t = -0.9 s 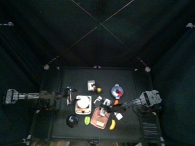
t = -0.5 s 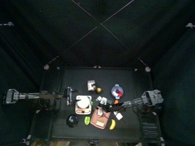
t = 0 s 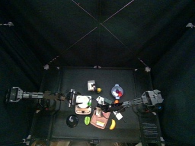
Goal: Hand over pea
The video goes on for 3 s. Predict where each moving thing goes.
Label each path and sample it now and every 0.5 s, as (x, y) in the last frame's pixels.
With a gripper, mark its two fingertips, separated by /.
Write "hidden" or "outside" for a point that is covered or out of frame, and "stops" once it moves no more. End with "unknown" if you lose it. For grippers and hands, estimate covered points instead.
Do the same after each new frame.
robot's left gripper: (83, 97)/(82, 105) (86, 101)/(84, 108) (90, 102)/(88, 109) (91, 101)/(89, 108) (91, 101)/(89, 107) stops

